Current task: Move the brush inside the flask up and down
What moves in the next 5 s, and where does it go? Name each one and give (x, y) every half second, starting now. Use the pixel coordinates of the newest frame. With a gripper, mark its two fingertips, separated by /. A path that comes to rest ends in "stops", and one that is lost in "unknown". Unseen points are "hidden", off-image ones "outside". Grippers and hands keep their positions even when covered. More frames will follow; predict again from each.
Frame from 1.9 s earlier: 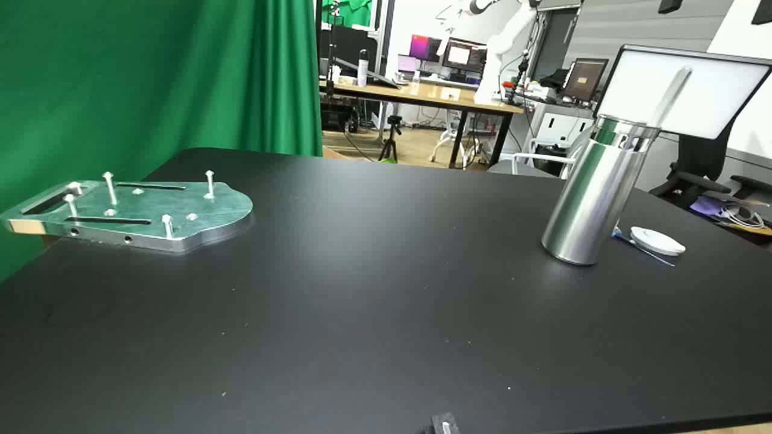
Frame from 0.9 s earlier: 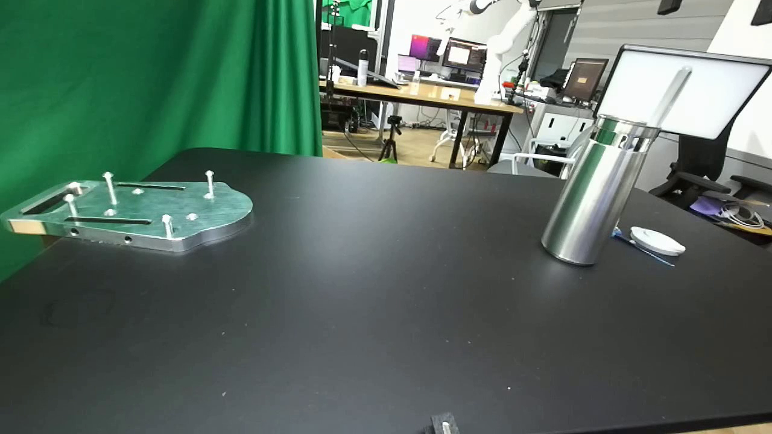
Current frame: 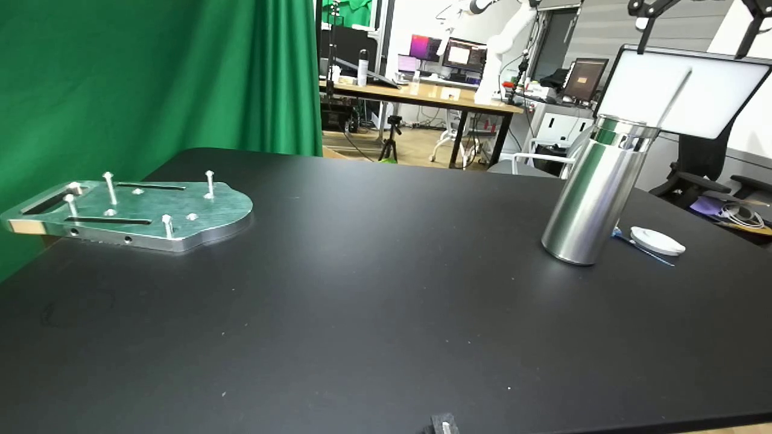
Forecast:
white bottle brush: (638, 145) (638, 145) (638, 145) (638, 145) (638, 145) (638, 145) (637, 144) (635, 143) (639, 129) (657, 85) (659, 78)
gripper: (734, 59)/(643, 54) (714, 68)/(639, 61) (708, 77)/(646, 72) (708, 77)/(645, 74) (707, 83)/(644, 80) (703, 94)/(641, 91) (681, 109)/(646, 106) (663, 115)/(654, 114) (669, 101)/(658, 100) (692, 48)/(680, 48) (698, 32)/(685, 32)

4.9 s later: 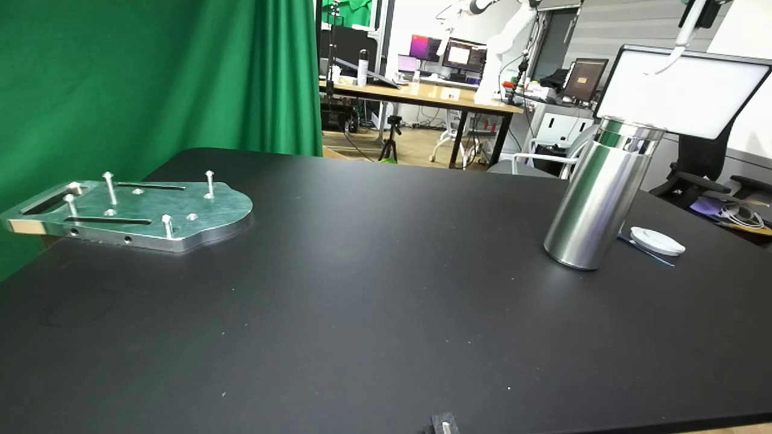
white bottle brush: (661, 71) (646, 119) (641, 137) (655, 95) (661, 87) (654, 119) (657, 117) (675, 74) (673, 94) (670, 107) (676, 92)
stainless steel flask: (602, 194) (605, 196) (616, 199) (616, 199) (616, 199) (622, 202) (627, 205) stops
gripper: (700, 27)/(687, 27) (677, 89)/(665, 89) (667, 105)/(655, 105) (682, 57)/(669, 57) (697, 33)/(683, 34) (679, 93)/(666, 93) (680, 89)/(667, 89) (719, 19)/(704, 20) (717, 42)/(701, 43) (689, 93)/(675, 94) (710, 37)/(695, 38)

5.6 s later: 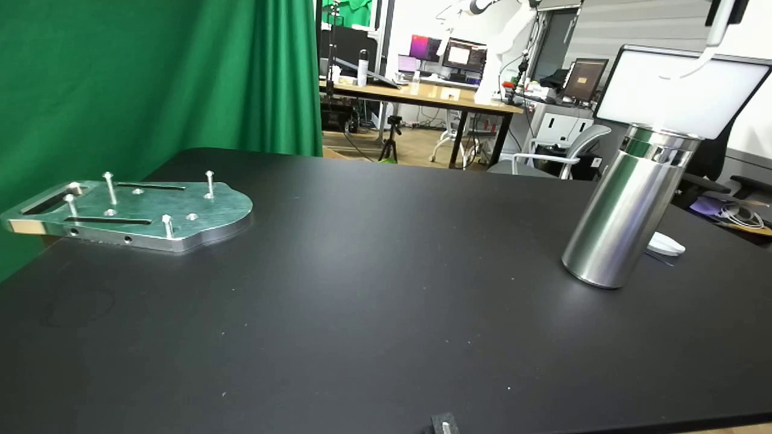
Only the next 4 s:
white bottle brush: (683, 74) (673, 94) (673, 91) (682, 65) (662, 118) (661, 105) (669, 64) (656, 96) (637, 133)
stainless steel flask: (628, 206) (633, 208) (634, 209) (627, 206) (627, 206) (627, 206) (612, 199) stops
gripper: (729, 24)/(713, 25) (694, 94)/(680, 94) (711, 46)/(696, 46) outside/(726, 1) (697, 85)/(683, 85) (696, 68)/(682, 68) (718, 10)/(703, 10) (695, 55)/(681, 54) (686, 91)/(650, 89)

